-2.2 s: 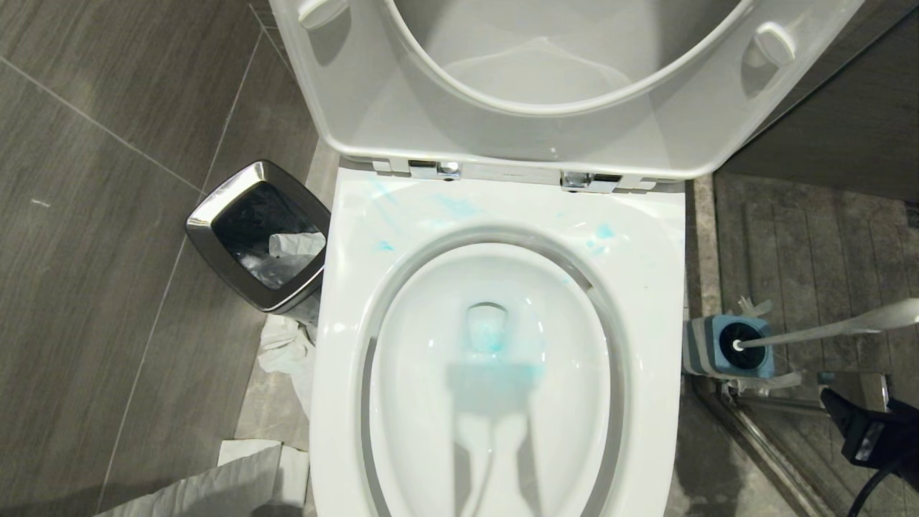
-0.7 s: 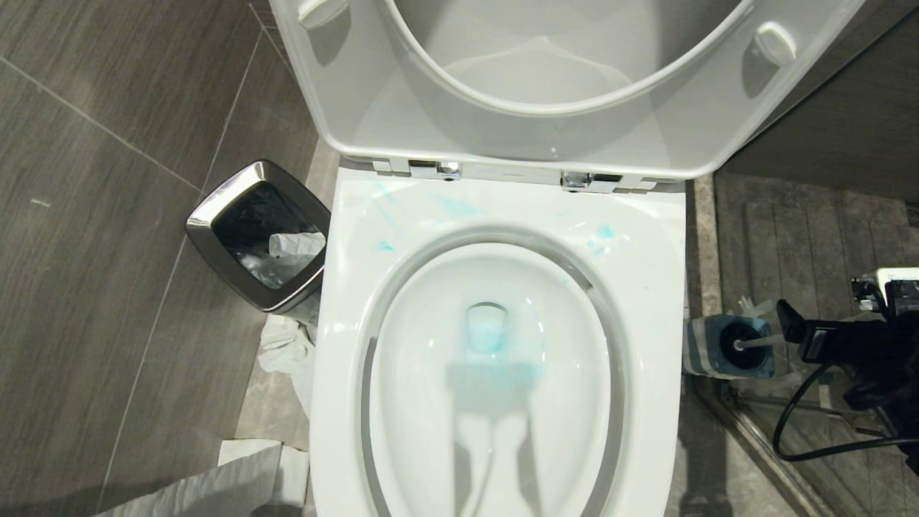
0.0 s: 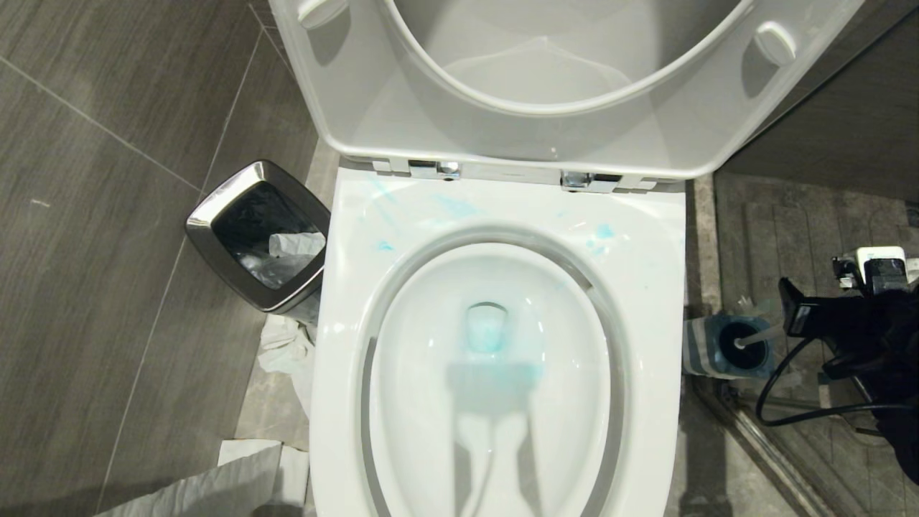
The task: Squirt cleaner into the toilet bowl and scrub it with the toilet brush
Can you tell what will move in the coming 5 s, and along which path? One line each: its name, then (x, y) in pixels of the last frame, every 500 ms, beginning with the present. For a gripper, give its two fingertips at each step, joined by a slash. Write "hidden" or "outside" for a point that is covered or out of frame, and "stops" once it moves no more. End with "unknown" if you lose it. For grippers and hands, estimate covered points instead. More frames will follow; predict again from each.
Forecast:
toilet brush with white handle and dark bristles: (816, 325) (816, 316) (821, 310) (825, 296) (843, 262) (872, 305) (884, 306) (896, 308) (885, 292) (813, 231) (720, 211)
robot's right gripper: (784, 285)/(843, 286) (810, 286)/(829, 286) (827, 282)/(846, 283) (858, 239)/(877, 239) (912, 176)/outside outside outside outside outside (883, 118)/(906, 116) (715, 104)/(735, 101)

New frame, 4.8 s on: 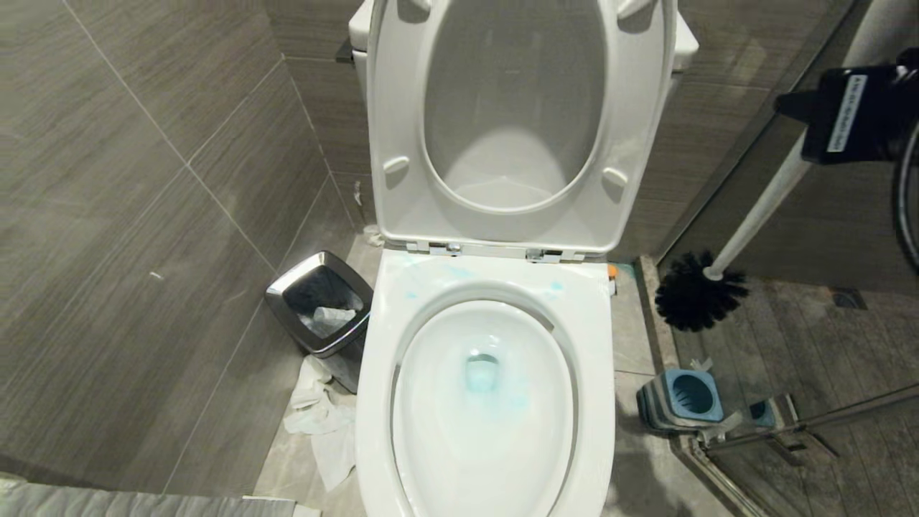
toilet brush with white handle and dark bristles: (770, 194) (646, 238) (523, 281) (495, 305) (484, 326) (484, 346) (492, 346) (494, 331) (486, 347) (490, 336) (496, 321)
robot's right gripper: (779, 107)/(801, 105) (627, 121)/(645, 119) (504, 220)/(518, 217) (482, 268)/(493, 266) (472, 264)/(482, 262) (471, 295)/(480, 292) (475, 286)/(486, 283) (475, 280)/(486, 276) (463, 293)/(473, 290) (473, 281)/(483, 278) (483, 270)/(494, 267)

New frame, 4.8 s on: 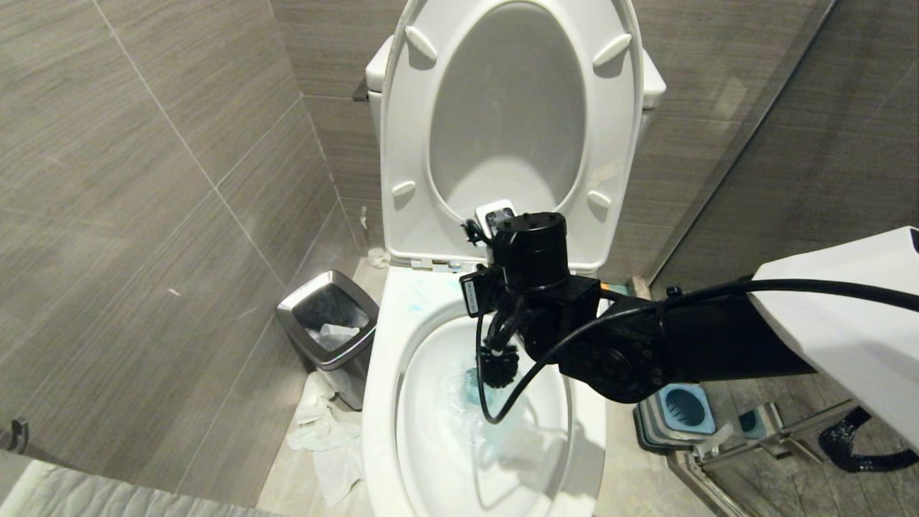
toilet brush with white handle and dark bristles: (500, 322) (492, 320) (467, 321) (447, 338) (440, 386) (479, 392) (535, 382) (545, 337) (518, 310) (478, 324) (434, 362)
robot's right gripper: (483, 268)/(494, 265) (476, 269)/(487, 266) (452, 273)/(463, 270) (425, 286)/(436, 282) (407, 329)/(420, 324) (459, 359)/(472, 353) (522, 323)/(534, 320) (539, 276)/(551, 274) (512, 257)/(523, 256) (466, 267)/(477, 265) (409, 297)/(422, 293)

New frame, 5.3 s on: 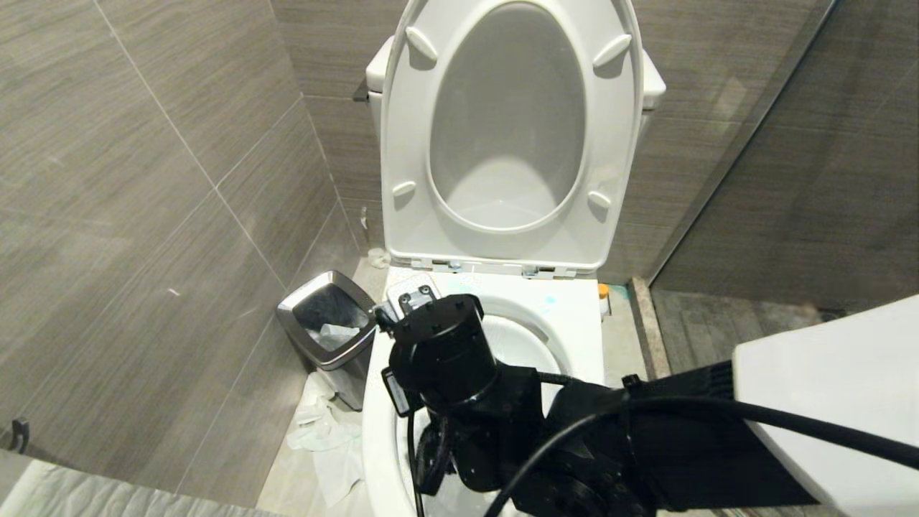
toilet brush with white handle and dark bristles: (435, 411) (512, 442) (515, 378) (513, 307) (473, 301) (433, 334) (440, 392) (520, 410) (549, 350) (522, 309) (498, 330)
robot's right gripper: (417, 343)/(429, 337) (485, 376)/(498, 371) (540, 302)/(552, 299) (515, 245)/(526, 243) (462, 246)/(473, 243) (412, 280)/(424, 276) (414, 325)/(428, 319) (492, 352)/(506, 345) (541, 292)/(554, 289) (507, 245)/(520, 243) (481, 276)/(493, 273)

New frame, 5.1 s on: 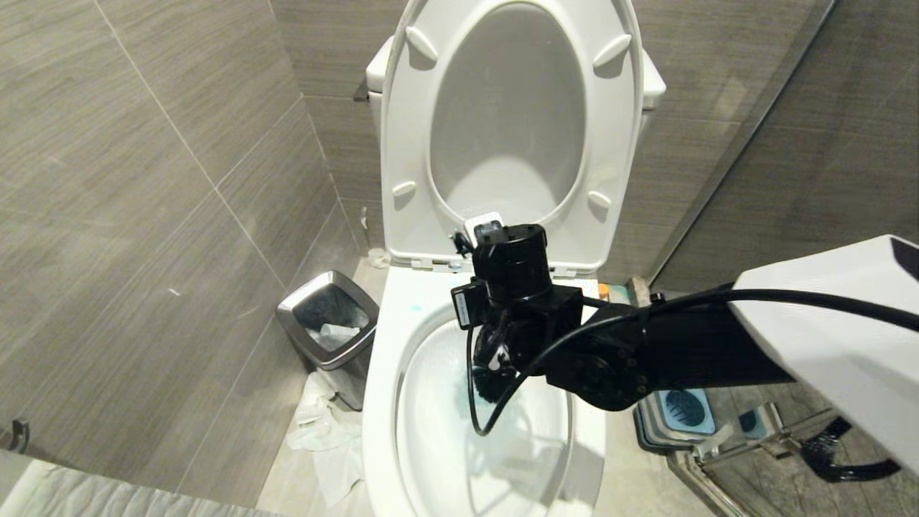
toilet brush with white handle and dark bristles: (495, 335) (475, 347) (473, 319) (474, 316) (472, 342) (469, 351) (466, 361) (467, 358) (477, 330) (483, 316) (469, 362)
robot's right gripper: (478, 280)/(489, 276) (459, 299)/(468, 296) (459, 262)/(470, 260) (459, 269)/(470, 266) (460, 294)/(470, 291) (487, 293)/(498, 289) (473, 315)/(484, 310) (431, 302)/(443, 297) (427, 278)/(438, 274) (481, 262)/(491, 258) (512, 301)/(524, 296)

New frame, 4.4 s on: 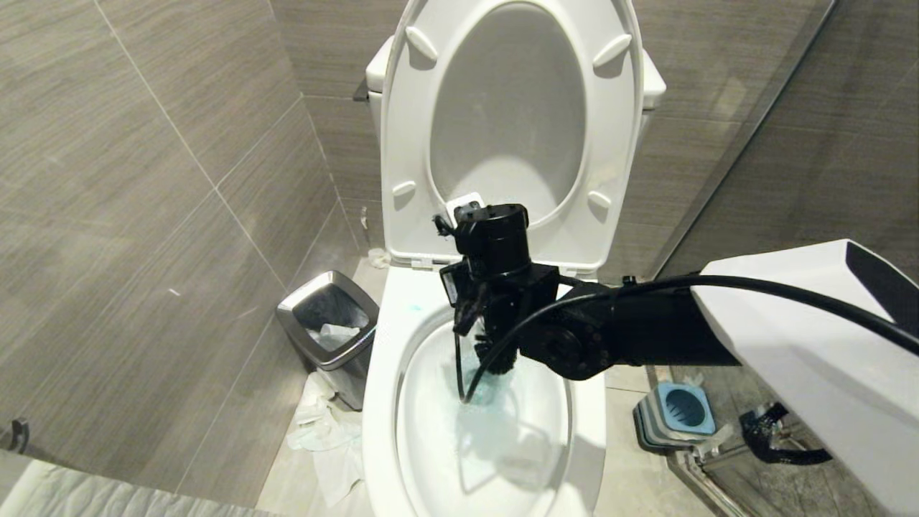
toilet brush with white handle and dark bristles: (485, 307) (471, 353) (457, 398) (454, 415) (473, 375) (492, 335) (492, 330) (479, 350) (479, 339) (487, 321) (496, 307)
robot's right gripper: (470, 259)/(480, 255) (514, 289)/(525, 285) (459, 352)/(472, 344) (384, 338)/(399, 330) (423, 276)/(435, 271) (478, 266)/(489, 262) (477, 275)/(488, 271) (466, 304)/(476, 301) (469, 278)/(480, 276) (466, 295)/(476, 293) (461, 286)/(471, 284)

